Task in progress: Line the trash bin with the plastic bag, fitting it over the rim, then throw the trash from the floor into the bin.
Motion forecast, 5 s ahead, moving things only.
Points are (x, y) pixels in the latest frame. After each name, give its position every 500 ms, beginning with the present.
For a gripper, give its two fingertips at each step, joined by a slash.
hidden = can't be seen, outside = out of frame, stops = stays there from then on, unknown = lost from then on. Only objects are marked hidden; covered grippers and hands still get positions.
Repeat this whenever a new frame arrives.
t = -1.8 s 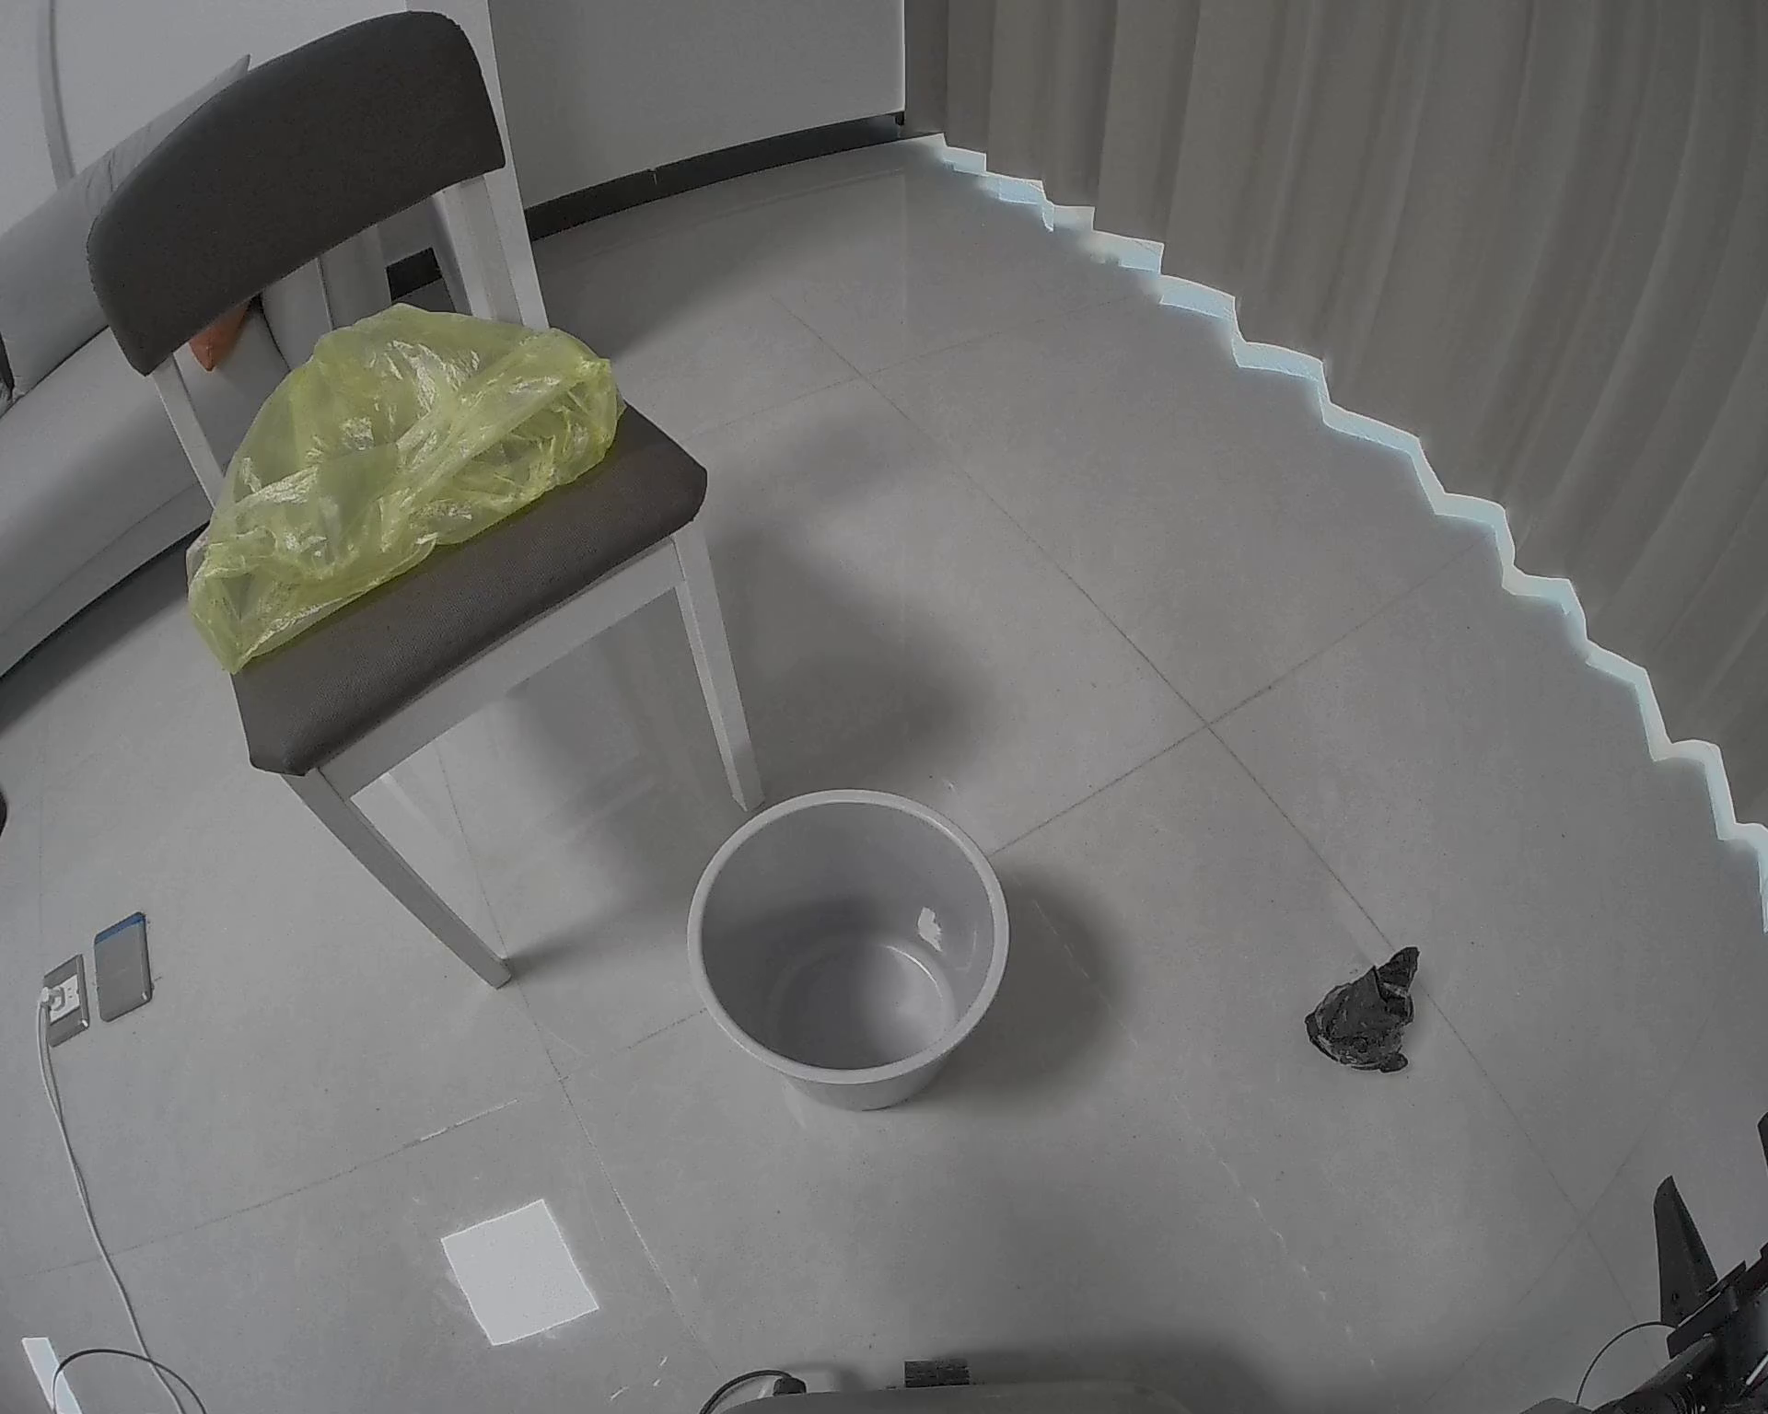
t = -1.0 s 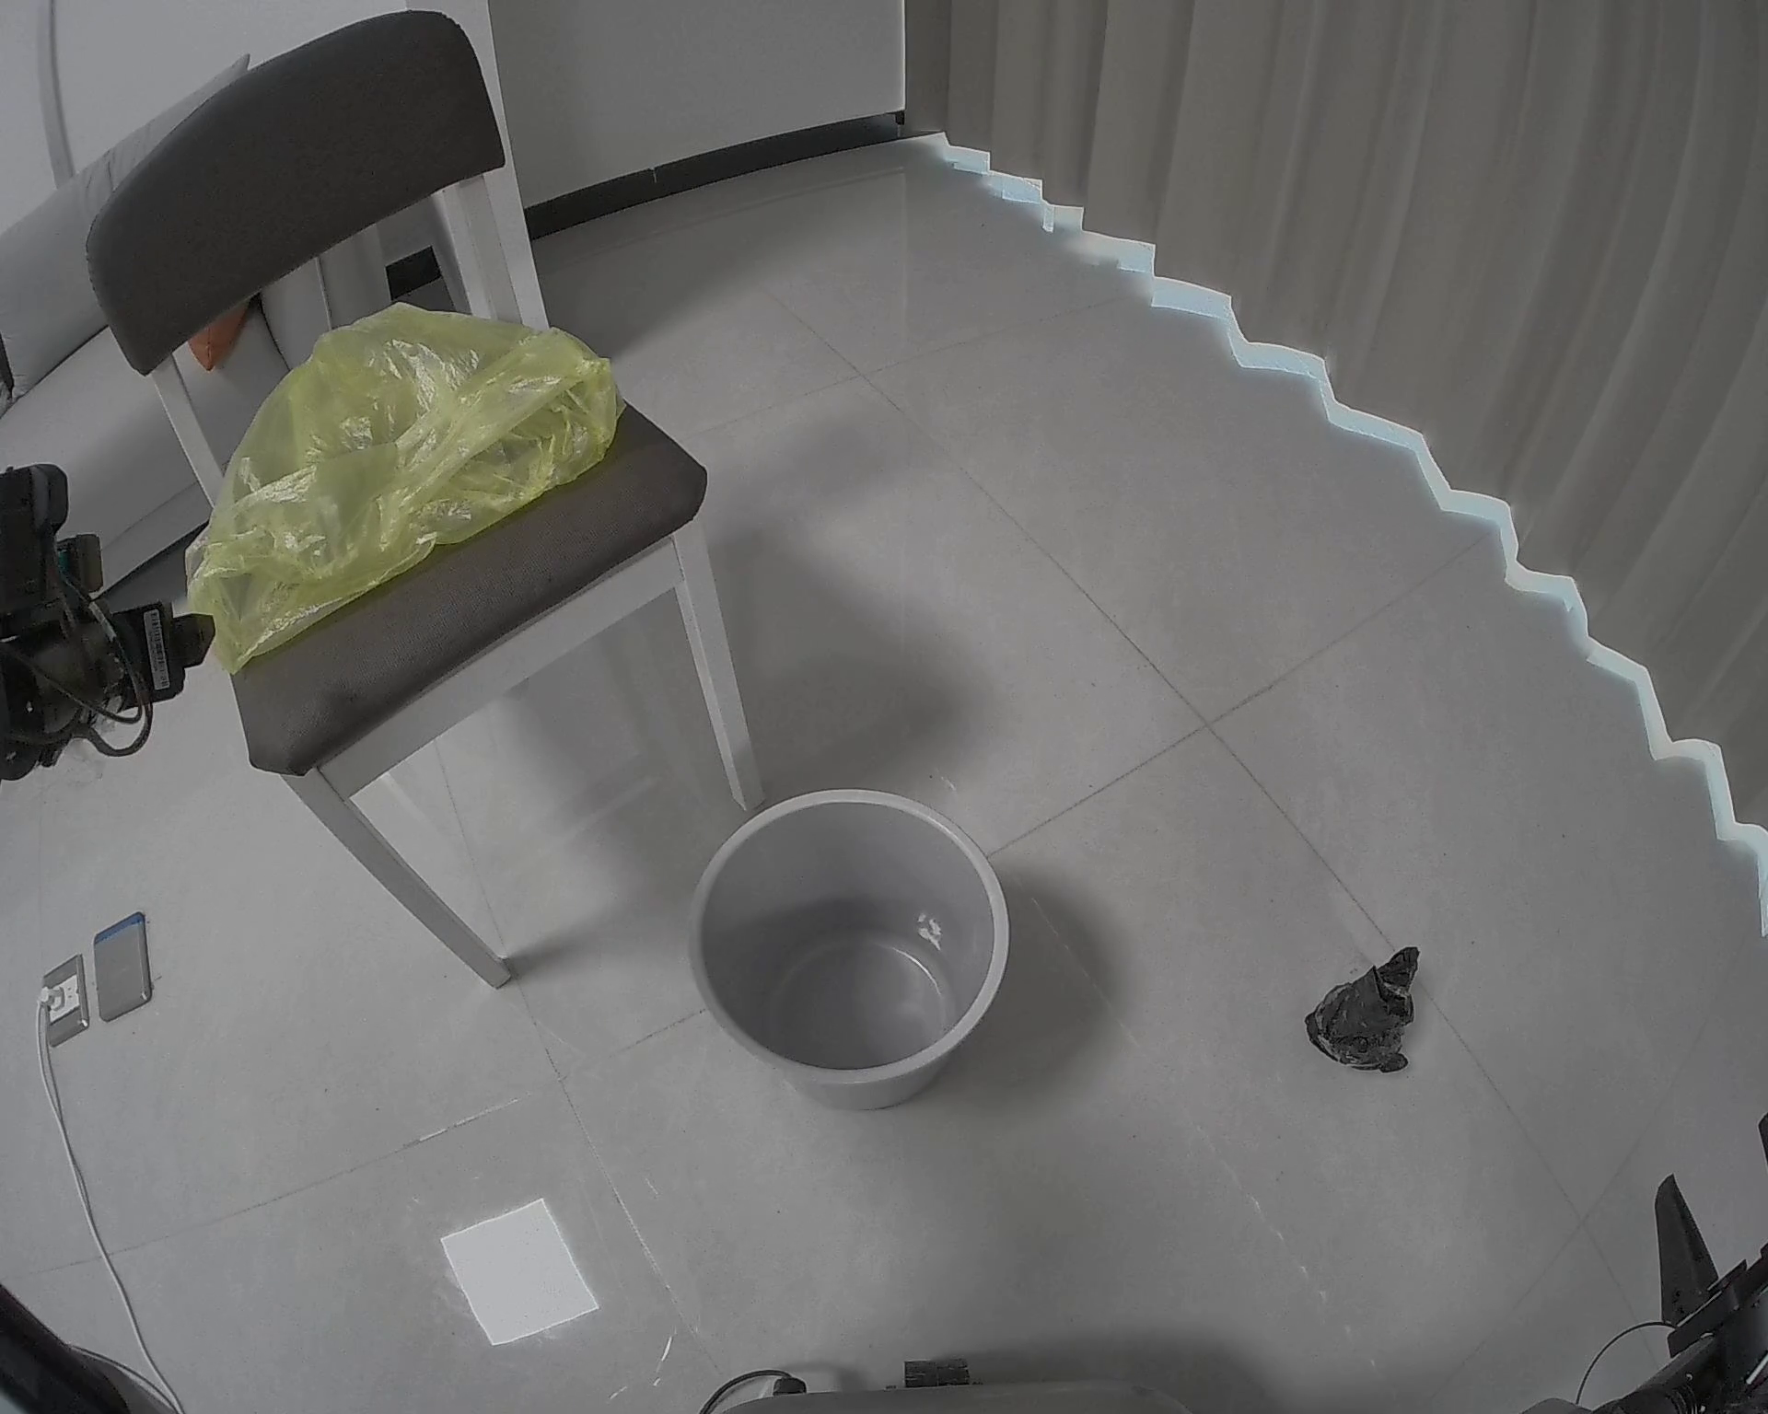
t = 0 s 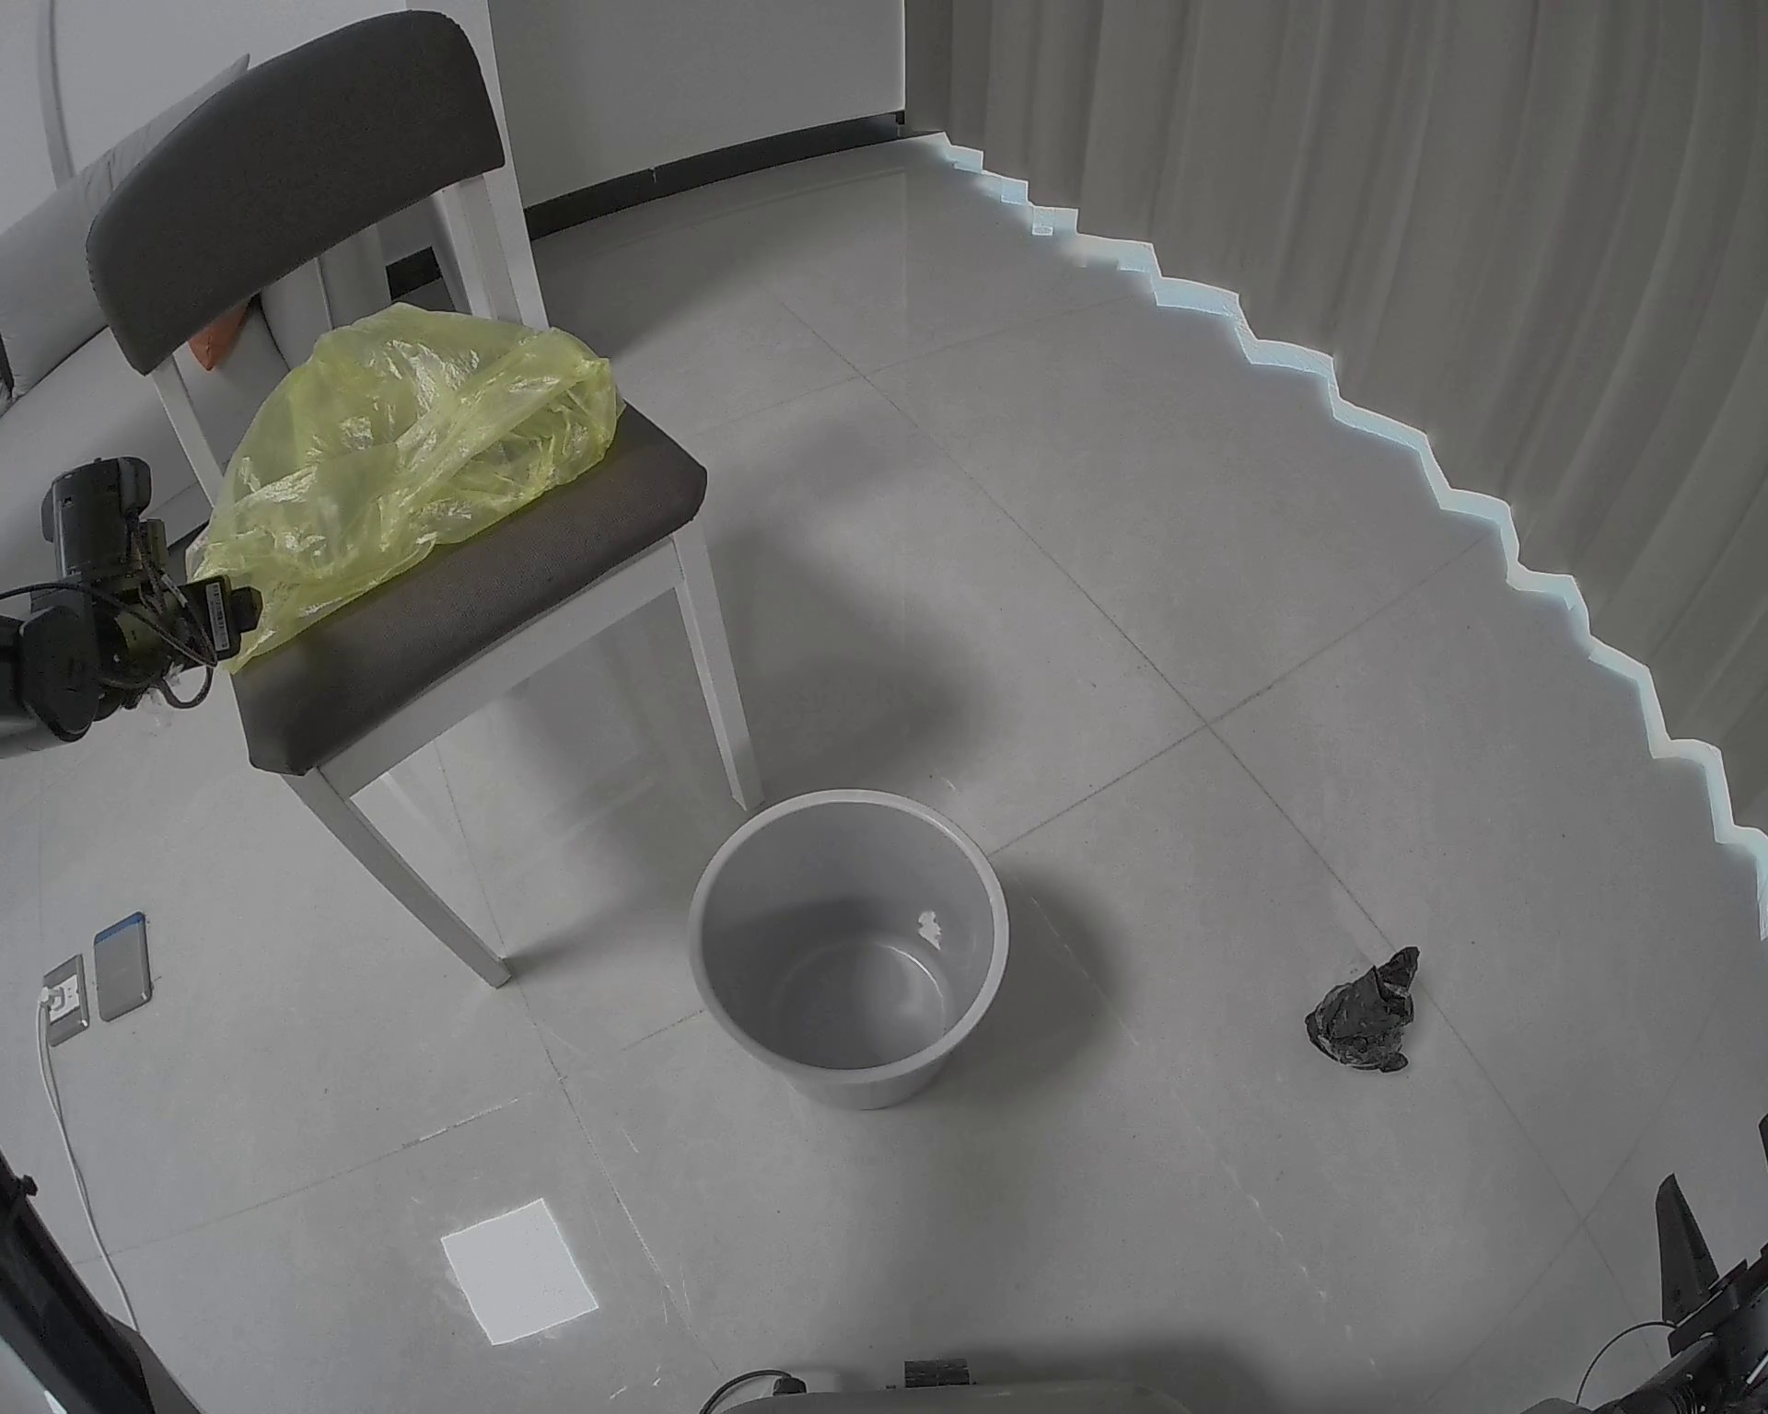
yellow plastic bag: (395, 467) (401, 460) (408, 454) (459, 409) (674, 552) (849, 577) (964, 496) (1073, 487) (1098, 564) (1143, 524) (1106, 531)
robot's left gripper: (154, 639)/(258, 614) (184, 626)/(228, 612) (219, 575)/(223, 573) (416, 321)/(423, 318) (436, 189)/(443, 188) (703, 162)/(713, 163) (982, 137)/(999, 139) (1082, 115)/(1100, 118) (1156, 150)/(1175, 155) (1207, 189)/(1226, 194) (1046, 221)/(1062, 226)
robot's right gripper: (1674, 1177)/(1766, 1122) (1674, 1177)/(1766, 1122) (1675, 1178)/(1766, 1113) outside (1660, 447)/(1733, 479) (1518, 449)/(1607, 473) (1393, 468)/(1490, 500) (1346, 631)/(1446, 639) (1336, 702)/(1437, 698) (1359, 753)/(1409, 747) (1378, 746)/(1383, 745)

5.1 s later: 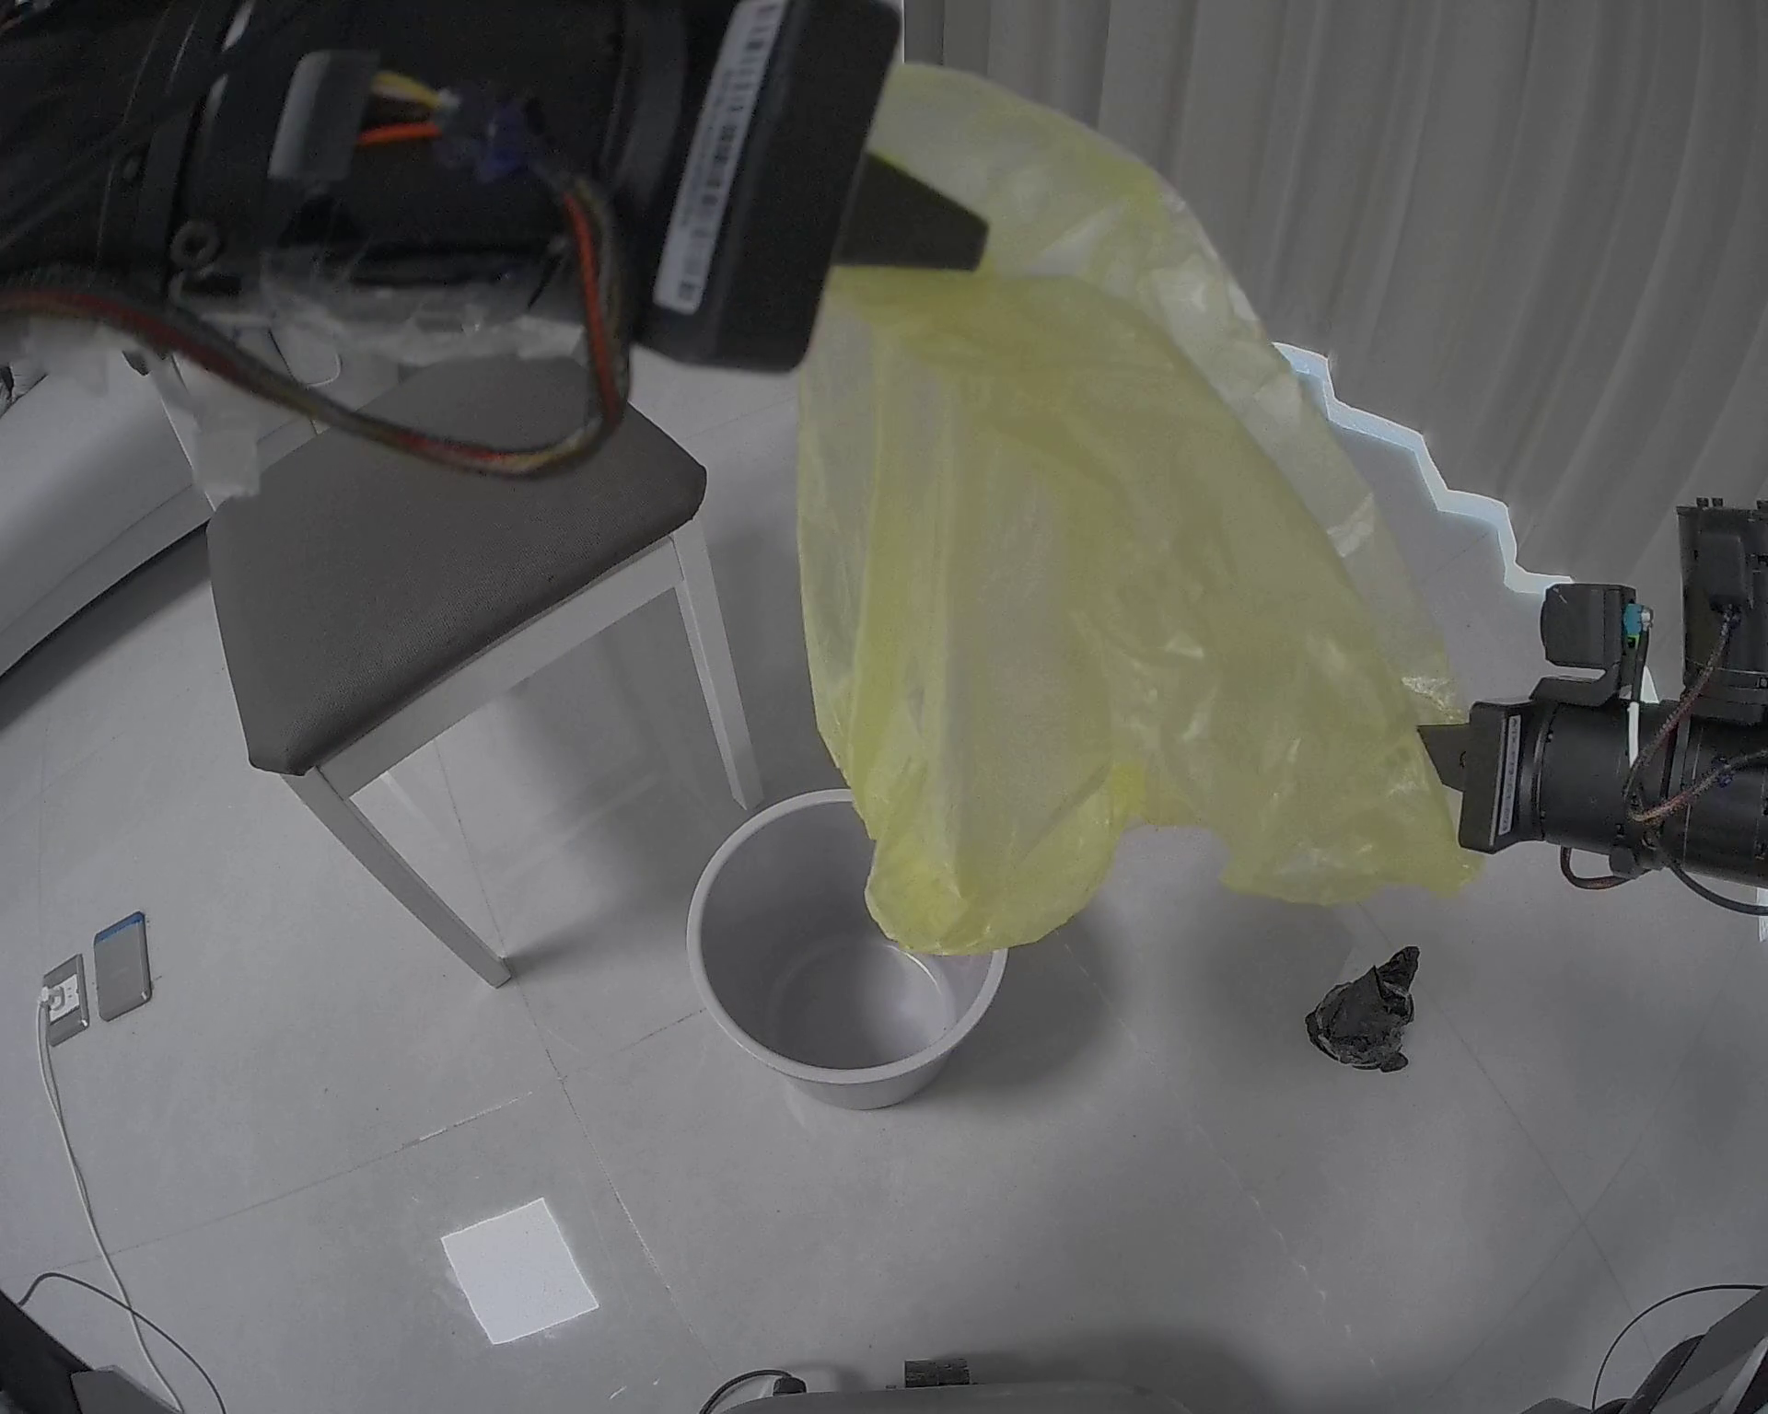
yellow plastic bag: (1094, 536) (966, 656) (837, 776) (838, 828) (840, 881) (838, 913) (836, 945) (837, 966) (842, 972) (848, 978) (845, 1000)
robot's left gripper: (971, 269)/(987, 274) (808, 622)/(820, 625) (611, 735)/(619, 735) (636, 790)/(644, 790) (684, 817)/(690, 816) (676, 922)/(682, 922) (645, 986)/(652, 986) (647, 934)/(652, 933) (626, 950)/(631, 949) (598, 973)/(605, 972) (599, 997)/(606, 996)
robot's right gripper: (1371, 742)/(1376, 742) (1244, 715)/(1250, 715) (1068, 763)/(1074, 763) (997, 834)/(1003, 834) (1000, 860)/(1006, 860) (1025, 904)/(1030, 904) (1039, 946)/(1044, 945) (1027, 897)/(1032, 896) (1056, 915)/(1062, 915) (1096, 924)/(1102, 924) (1098, 954)/(1103, 953)

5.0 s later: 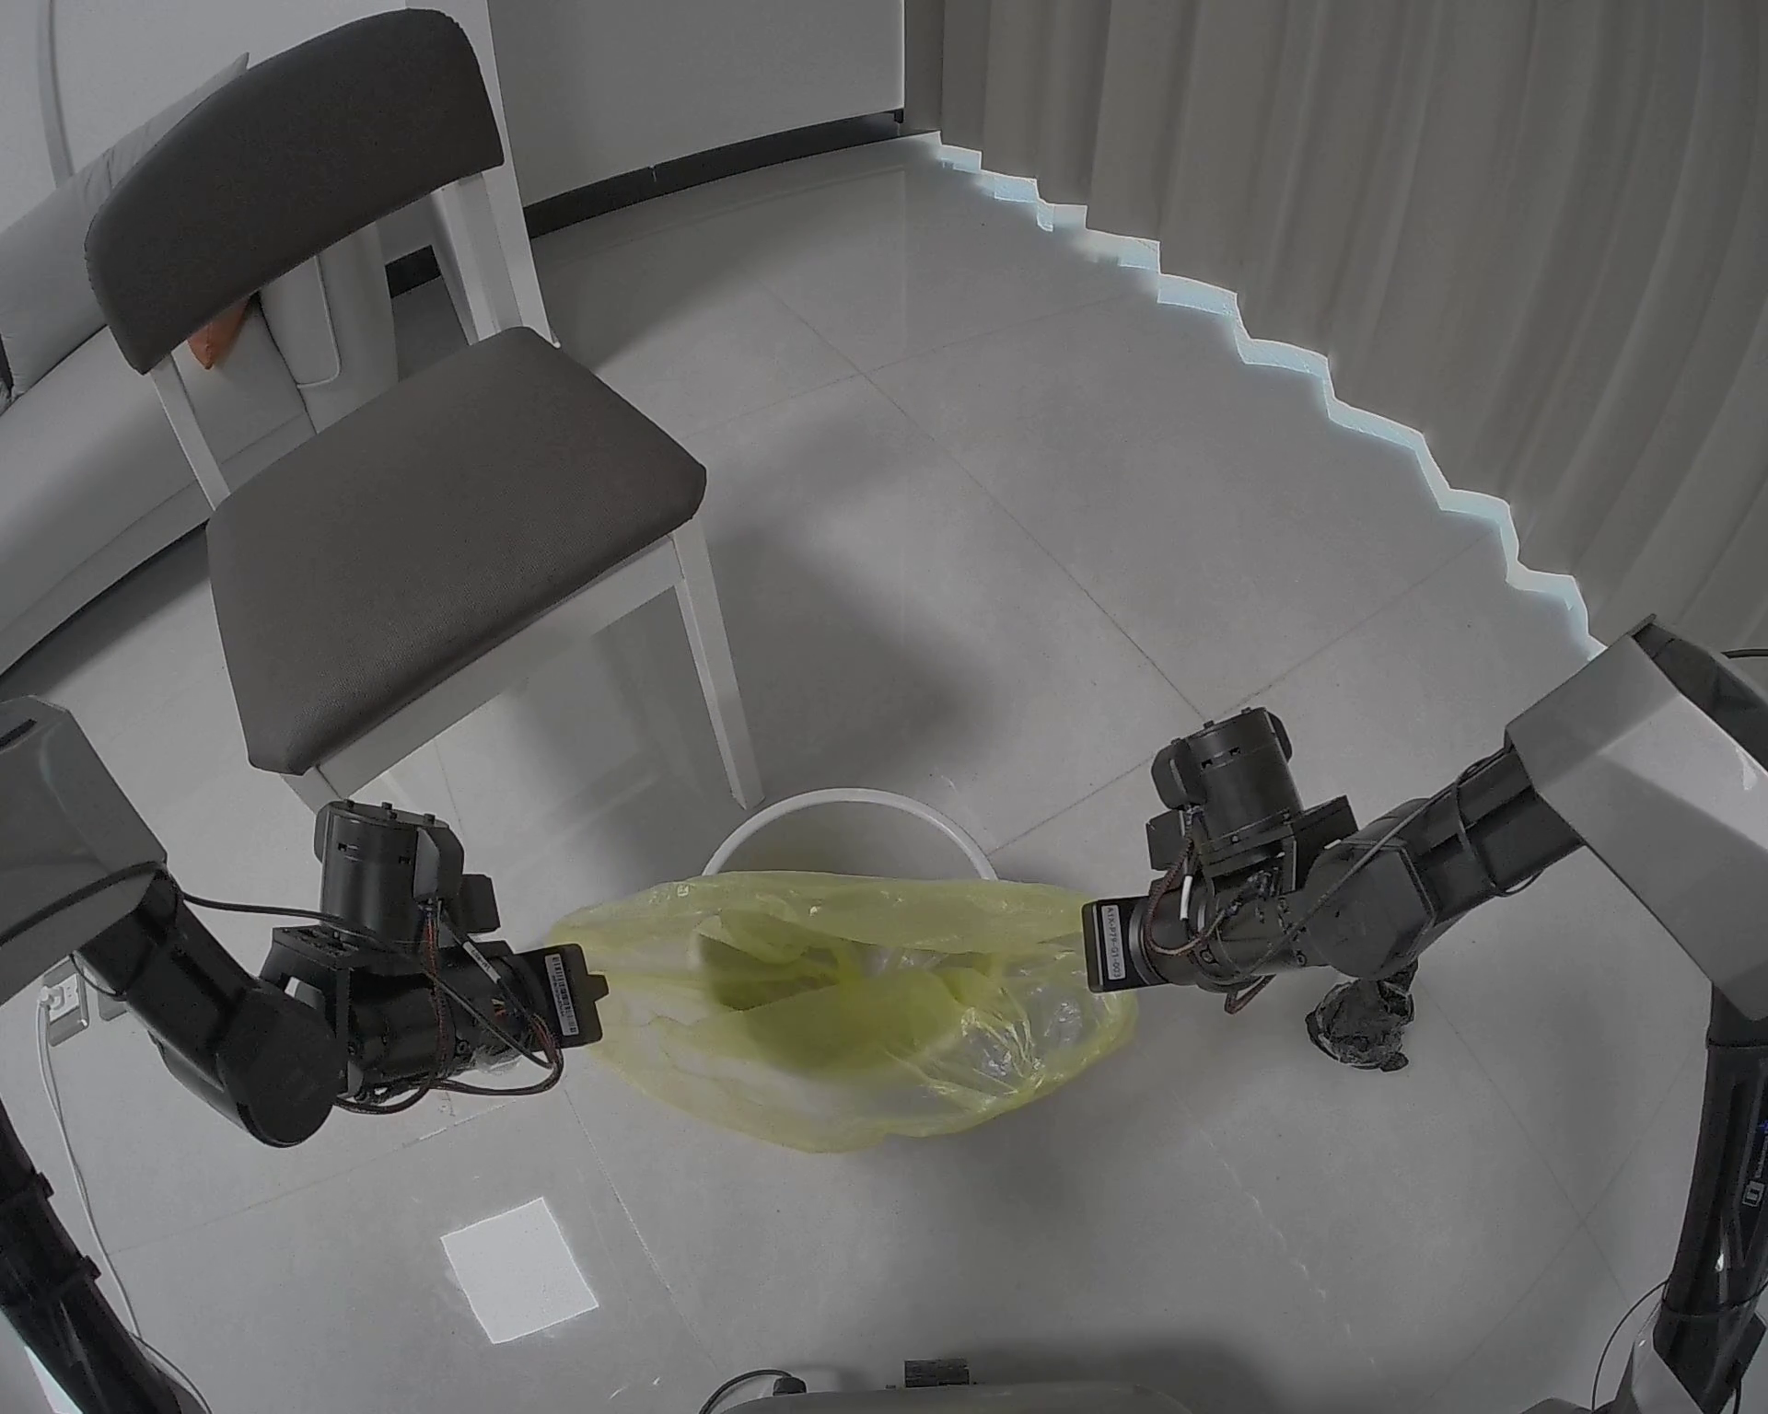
yellow plastic bag: (845, 1000) (842, 981) (838, 963) (834, 945) stops
robot's left gripper: (599, 997)/(606, 996) (622, 964)/(627, 963) (623, 934)/(629, 933) (619, 959)/(624, 957) (623, 970)/(629, 969) (632, 974)/(637, 972) (640, 958)/(646, 957) (583, 980)/(686, 953) (563, 974)/(666, 945) stops
robot's right gripper: (1098, 954)/(1103, 953) (1050, 891)/(1056, 891) (1048, 852)/(1054, 852) (1051, 858)/(1056, 859) (1061, 887)/(1079, 887) (1019, 852)/(1135, 850) (916, 843)/(1040, 813) (858, 817)/(975, 767) (824, 843)/(937, 787) (851, 852)/(909, 822) (882, 815)/(888, 813)

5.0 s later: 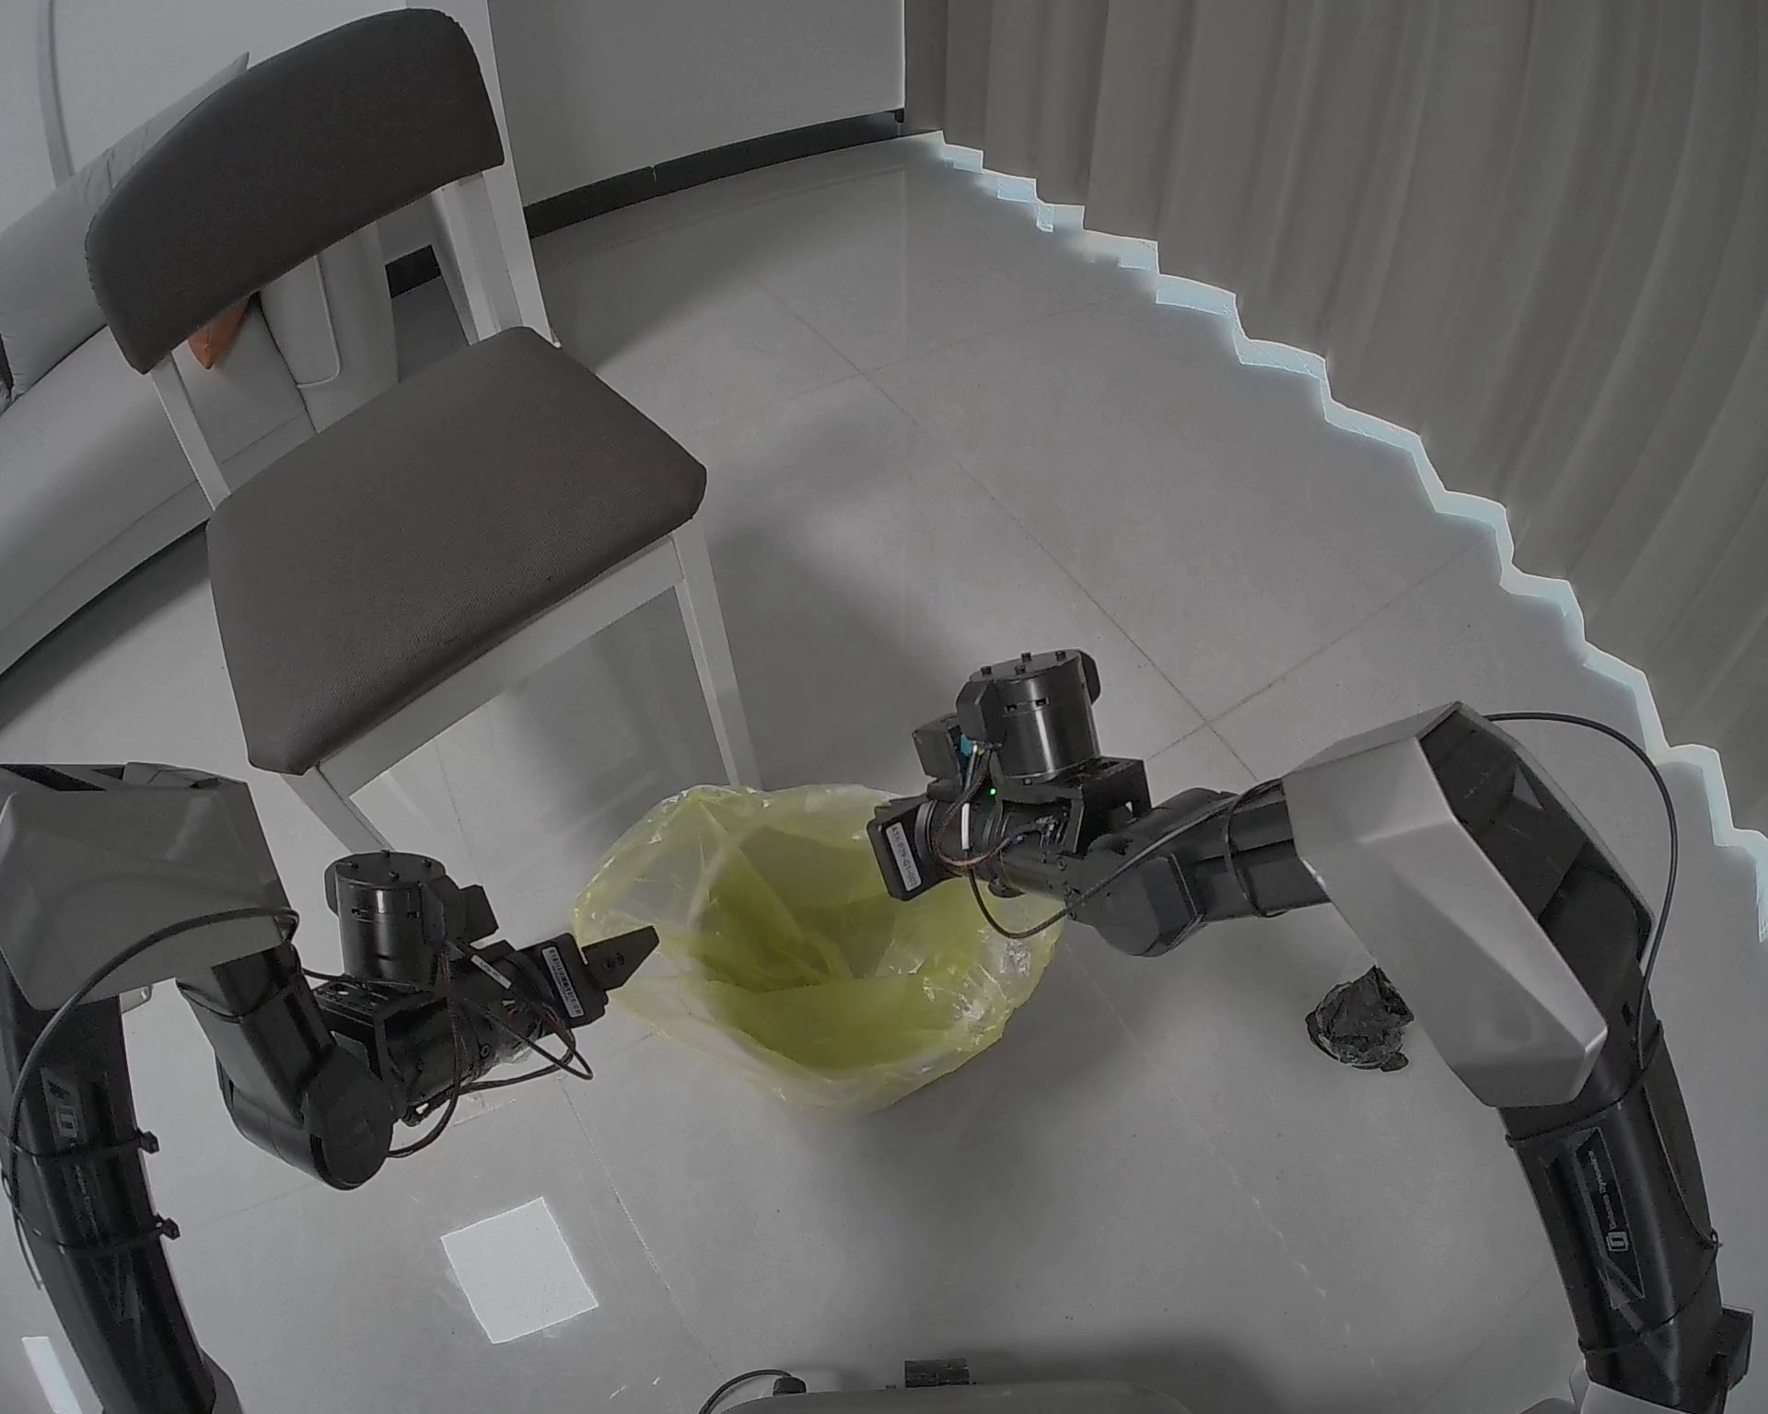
yellow plastic bag: (823, 939) (829, 927) (834, 929) (836, 931) (839, 924) (843, 916) (848, 908) (853, 899) (854, 899) (855, 929) (856, 958)
gray trash bin: (848, 947) (848, 947) (848, 947) (848, 947) (848, 947) (848, 947) (848, 947) (848, 947) (848, 951) (847, 980) (845, 1008)
robot's left gripper: (554, 976)/(656, 948) (550, 985)/(651, 956) (542, 985)/(640, 955) (537, 995)/(632, 967) (522, 994)/(616, 966) (513, 988)/(605, 961) (511, 986)/(603, 960) (505, 992)/(596, 965) (503, 983)/(593, 958) (504, 955)/(598, 936) (563, 946)/(660, 926)
robot's right gripper: (882, 815)/(888, 813) (890, 743)/(895, 741) (905, 825)/(910, 823) (910, 797)/(915, 795) (923, 797)/(927, 795) (927, 667)/(933, 664) (928, 685)/(972, 664) (905, 681)/(1020, 628) (977, 719)/(1099, 665) (1008, 718)/(1133, 664) (988, 782)/(1107, 724)

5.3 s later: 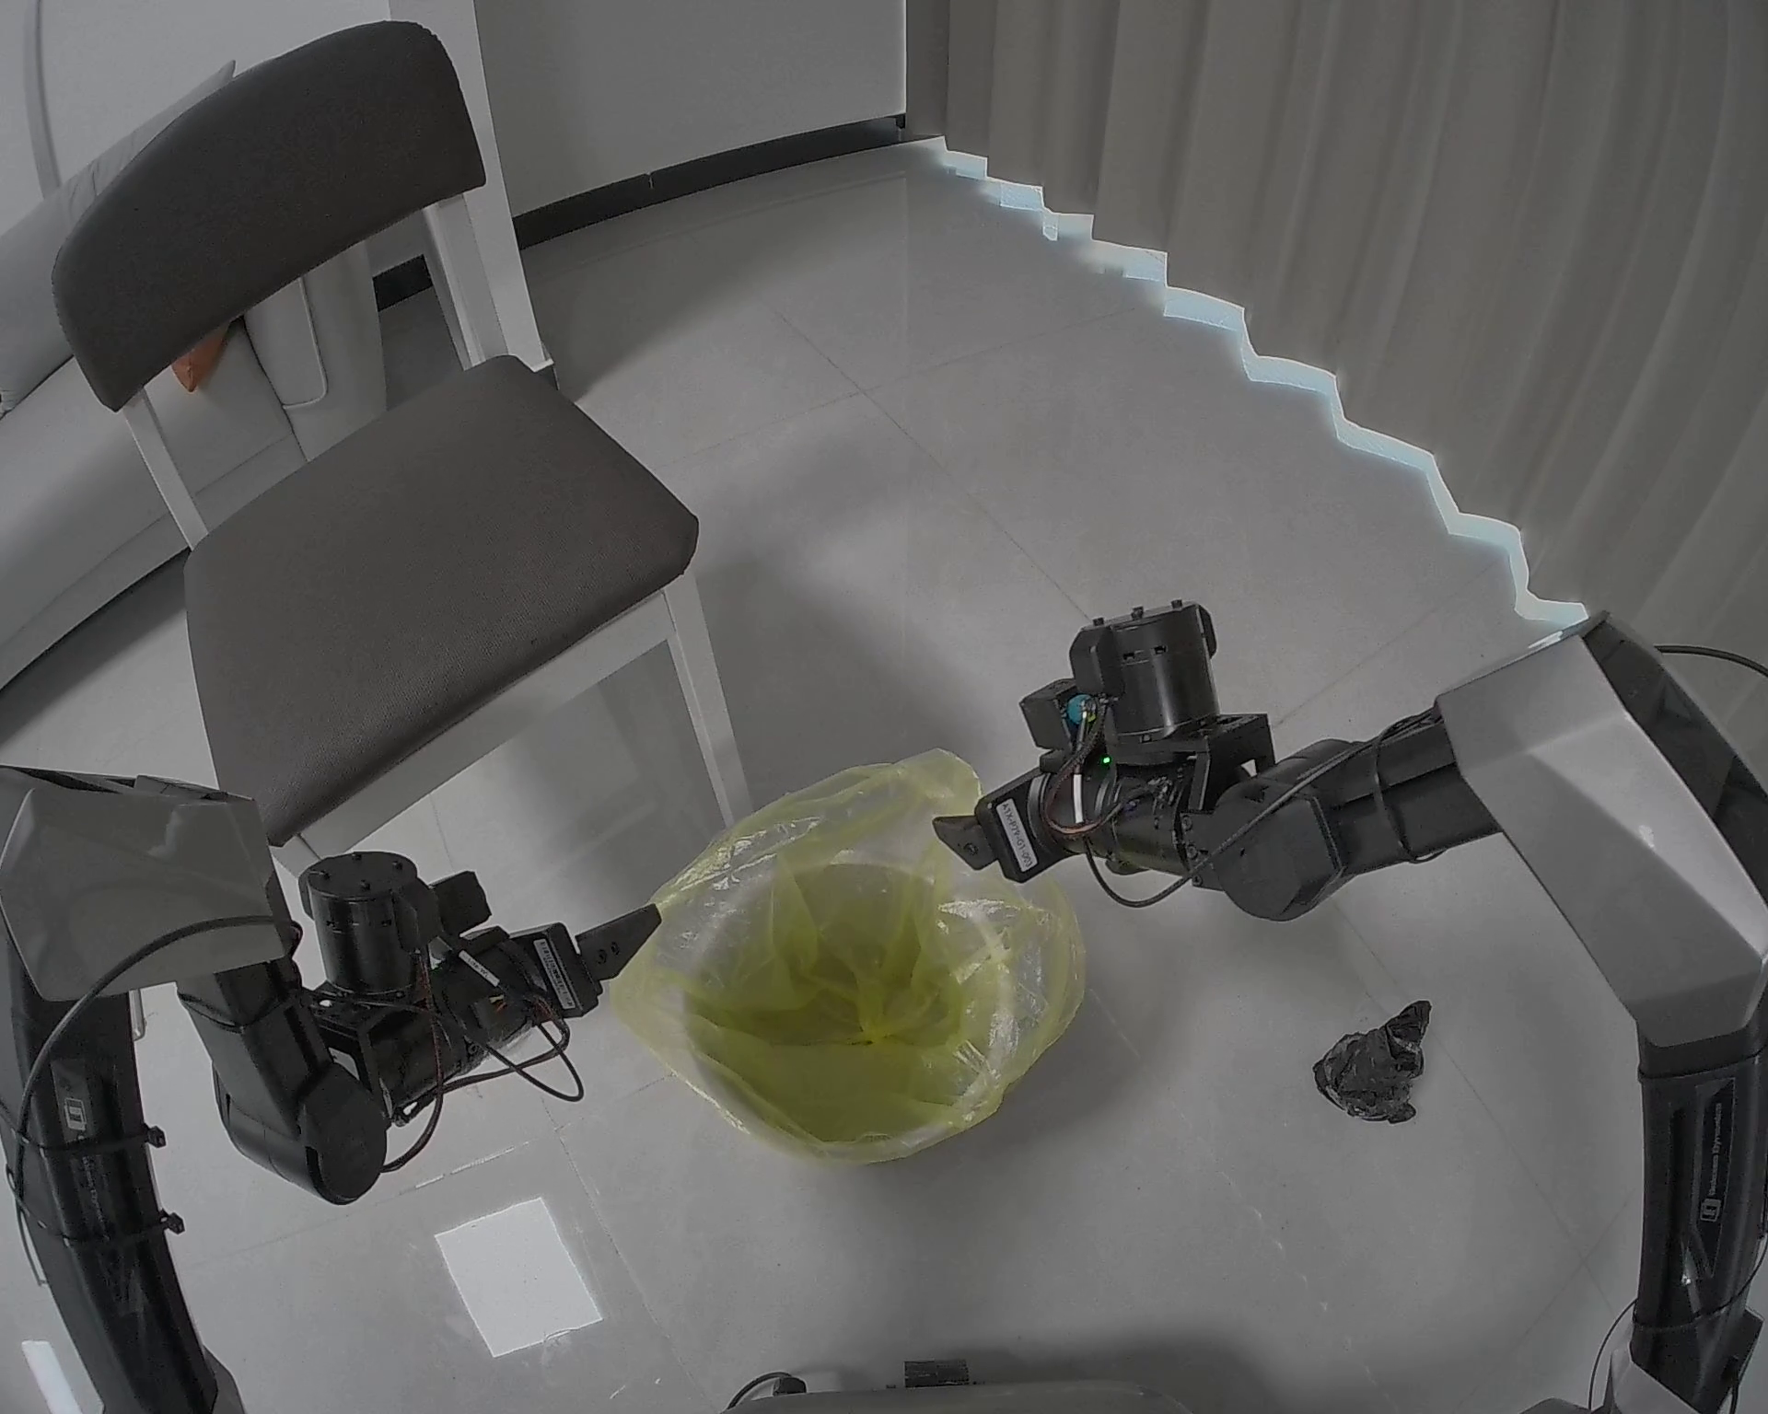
yellow plastic bag: (856, 958) (856, 956) (856, 956) (855, 951) (854, 956) (854, 989) (847, 1023) (843, 1013) (839, 1005) (845, 1023) (859, 1047)
gray trash bin: (845, 1008) (845, 1008) (845, 1008) (845, 1008) (845, 1008) (845, 1008) (845, 1020) (847, 1027) (848, 1027) (854, 1040) (865, 1060)
robot's left gripper: (561, 944)/(659, 926) (548, 948)/(646, 930) (574, 937)/(672, 921) (650, 943)/(706, 938) (685, 899)/(690, 898) (658, 938)/(662, 937) (639, 977)/(643, 976) (629, 962)/(633, 961) (626, 930)/(630, 928) (609, 958)/(613, 956) (622, 994)/(626, 992)
robot's right gripper: (943, 823)/(1061, 761) (939, 845)/(1039, 790) (976, 822)/(982, 820) (975, 824)/(980, 821) (969, 828)/(974, 826) (984, 871)/(989, 868) (996, 899)/(1001, 896) (1004, 873)/(1009, 870) (1007, 831)/(1012, 829) (1007, 883)/(1012, 881) (1031, 867)/(1036, 865)

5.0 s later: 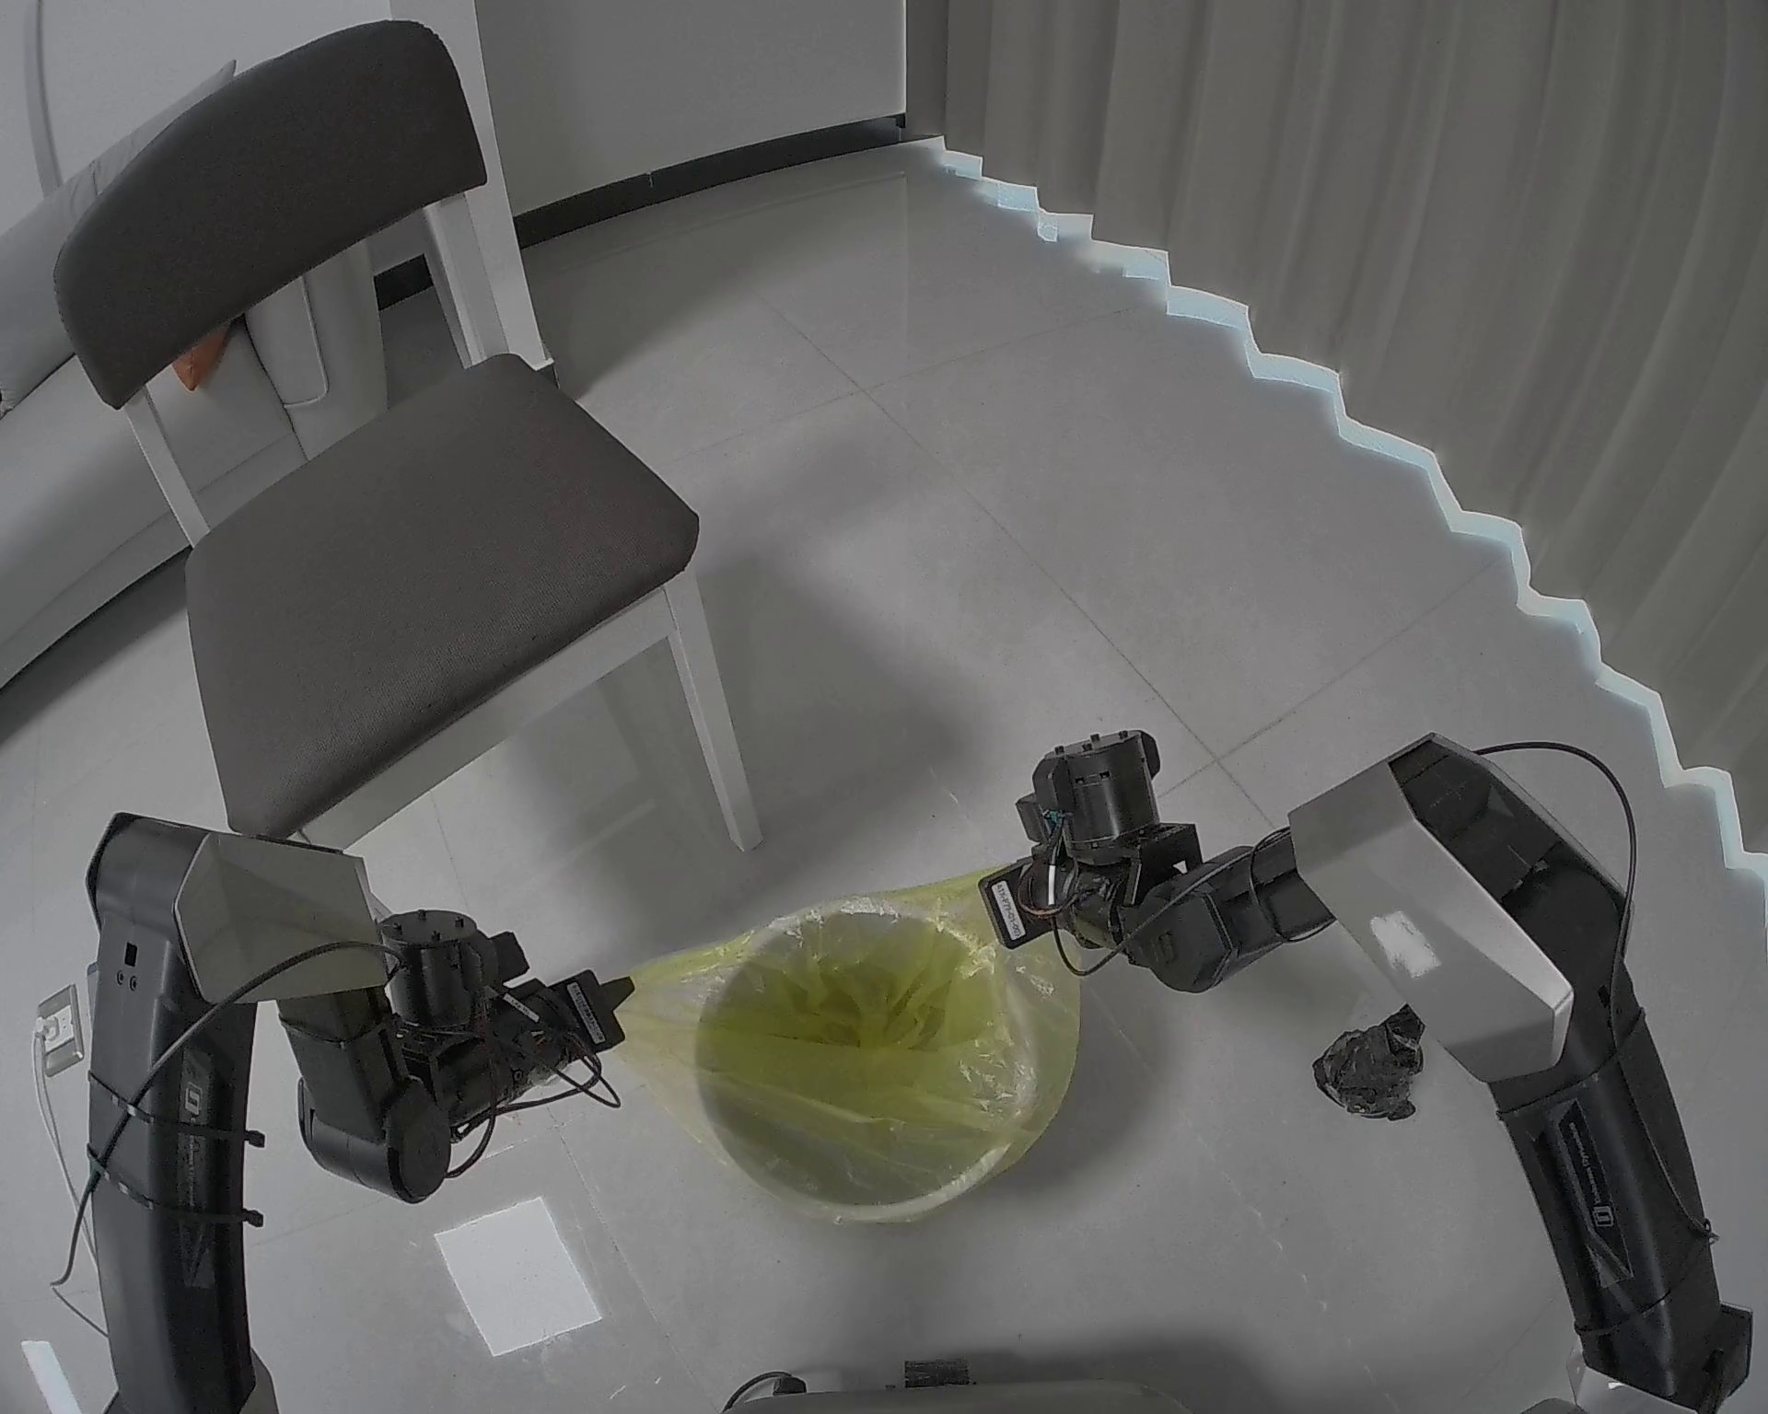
yellow plastic bag: (859, 1047) (867, 1070) (873, 1085) (869, 1083) (864, 1081) (861, 1065) (858, 1027) (857, 998) (857, 1004) stops
gray trash bin: (865, 1060) (867, 1077) (873, 1091) (873, 1091) (873, 1091) (873, 1075) (871, 1036) (870, 1006) stops
robot's left gripper: (622, 994)/(626, 992) (633, 1025)/(637, 1024) (643, 1028)/(648, 1027) (648, 1024)/(652, 1023) (625, 1031)/(668, 1024) (591, 1050)/(683, 1036) (580, 1042)/(672, 1029) (555, 998)/(650, 979) (542, 979)/(639, 959) (538, 979)/(636, 959) (558, 999)/(656, 980)
robot's right gripper: (1031, 867)/(1036, 865) (1037, 899)/(1042, 897) (1035, 934)/(1040, 931) (990, 943)/(1094, 891) (1009, 901)/(1118, 847) (1010, 894)/(1121, 838) (1009, 886)/(1123, 829) (912, 895)/(1031, 830) (832, 970)/(944, 901) (819, 1071)/(923, 992) (770, 1135)/(872, 1044)

